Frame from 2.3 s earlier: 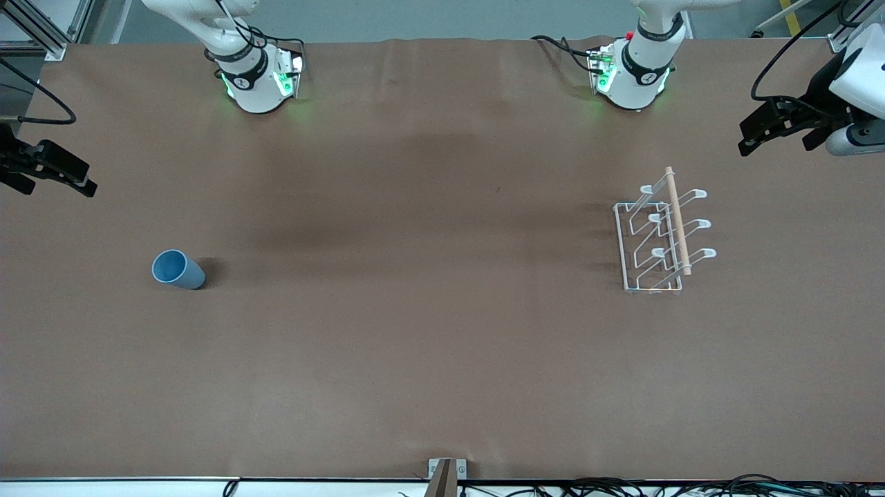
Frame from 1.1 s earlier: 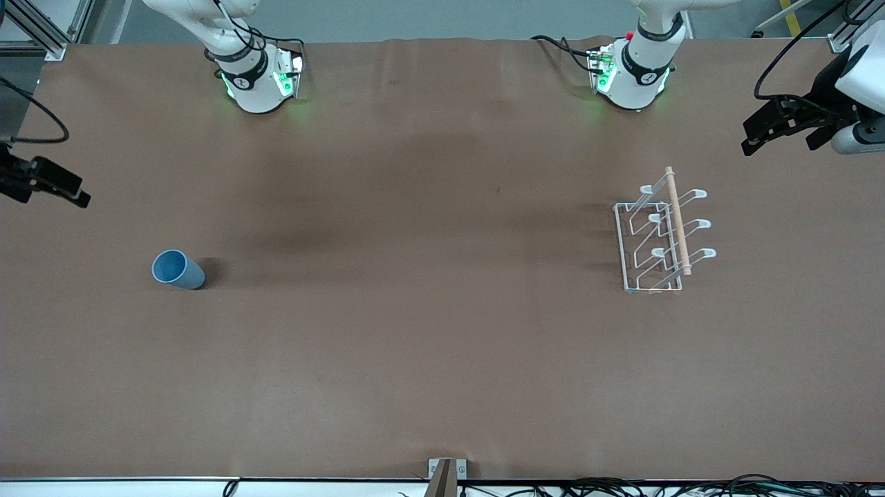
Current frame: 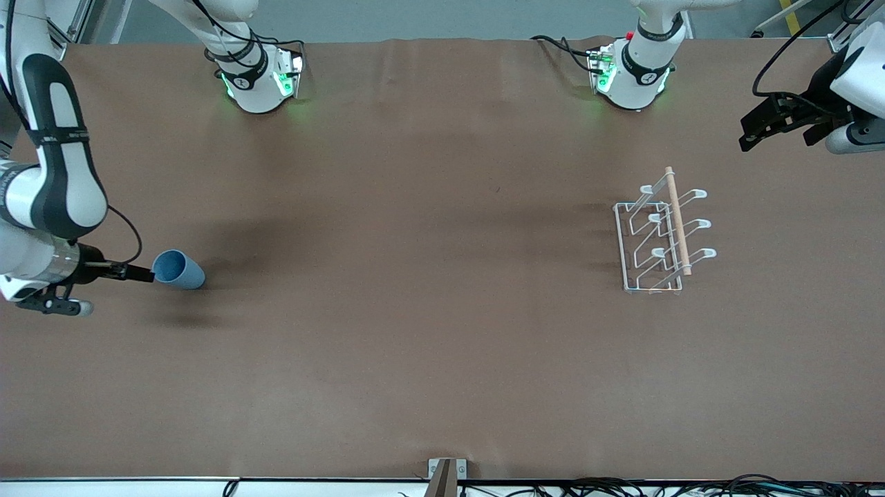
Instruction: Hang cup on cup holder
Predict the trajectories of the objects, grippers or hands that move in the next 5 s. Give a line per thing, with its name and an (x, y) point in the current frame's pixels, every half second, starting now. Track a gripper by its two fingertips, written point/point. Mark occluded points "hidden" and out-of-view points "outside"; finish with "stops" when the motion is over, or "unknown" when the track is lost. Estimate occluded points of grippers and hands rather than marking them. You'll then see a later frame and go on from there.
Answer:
blue plastic cup: (178, 269) (178, 269) (185, 274) (199, 251) (279, 213) (384, 174) (475, 138) (481, 130) (477, 133) (473, 127) (471, 122)
robot's left gripper: (745, 146)/(803, 141) (744, 146)/(803, 140) (745, 147)/(804, 141) (741, 148)/(800, 143) (719, 146)/(775, 145) (613, 148)/(659, 160) (558, 134)/(596, 170) (503, 95)/(536, 145) (487, 94)/(517, 145) stops
robot's right gripper: (110, 272)/(147, 278) (140, 265)/(171, 269) (166, 271)/(171, 271) (169, 253)/(172, 253) (252, 217)/(254, 216) (379, 161)/(380, 160) (451, 148)/(452, 147) (456, 142)/(457, 140) (449, 147)/(451, 145) (448, 146)/(449, 144) (446, 132)/(447, 130)

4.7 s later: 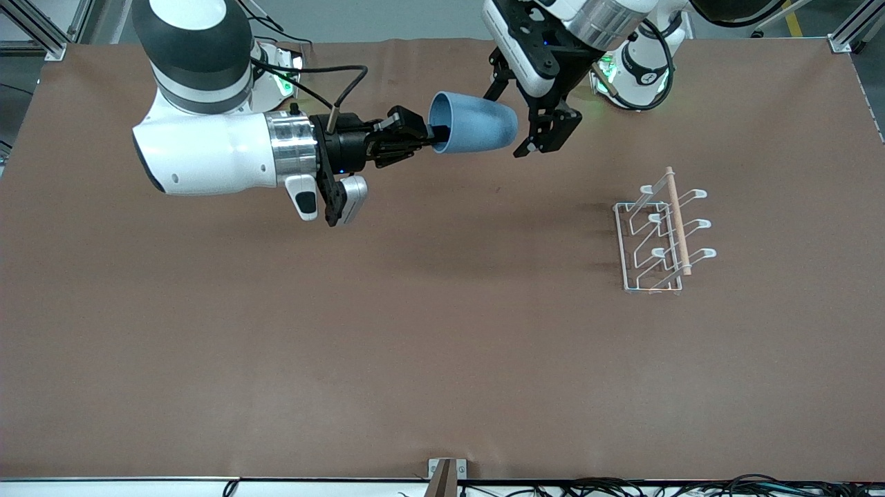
blue plastic cup: (473, 123) (470, 121) (469, 118) (481, 126) (509, 149) (543, 174) (602, 200) (660, 226) (692, 241) (679, 239) (668, 238)
robot's left gripper: (489, 102)/(517, 153) (486, 98)/(513, 149) (467, 94)/(490, 144) (463, 106)/(482, 155) (469, 121)/(484, 160) (556, 163)/(575, 197) (642, 196)/(665, 227) (691, 217)/(707, 251) (700, 227)/(709, 261) (677, 224)/(685, 255) (678, 226)/(687, 256)
robot's right gripper: (448, 134)/(450, 132) (445, 132)/(446, 130) (446, 127)/(447, 125) (445, 130)/(446, 128) (444, 134)/(447, 131) (380, 172)/(406, 150) (256, 190)/(303, 170) (153, 204)/(207, 194) (107, 207)/(162, 202) (75, 209)/(133, 208) (71, 209)/(125, 211)

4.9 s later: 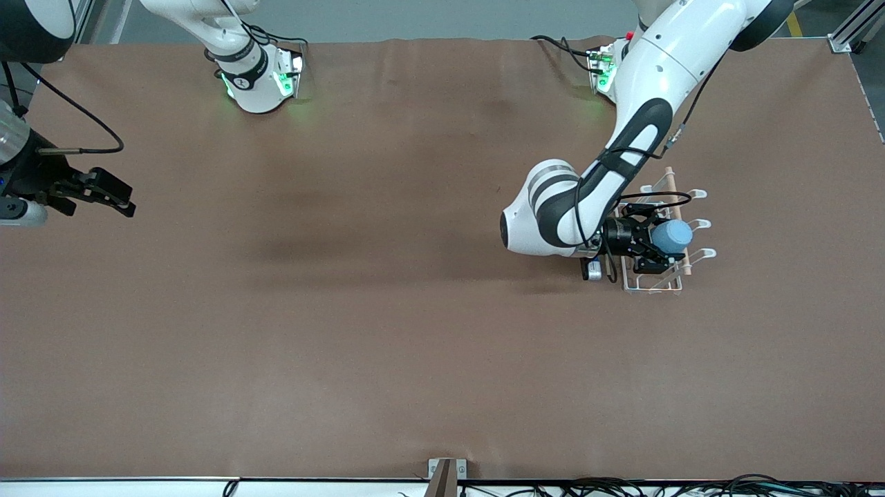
blue plastic cup: (668, 237) (669, 241) (657, 250) (646, 256) stops
robot's left gripper: (678, 225)/(686, 255) (678, 229)/(686, 259) (680, 231)/(691, 266) (677, 232)/(689, 269) (647, 233)/(672, 266) (612, 181)/(658, 196) (656, 157)/(715, 166) (707, 161)/(773, 160) (720, 180)/(787, 179) (725, 179)/(786, 177) (724, 156)/(781, 152)
robot's right gripper: (75, 210)/(129, 212) (34, 205)/(91, 209) (35, 209)/(90, 213) (35, 203)/(91, 206) (24, 191)/(81, 194) (33, 192)/(90, 194) (47, 191)/(105, 191) stops

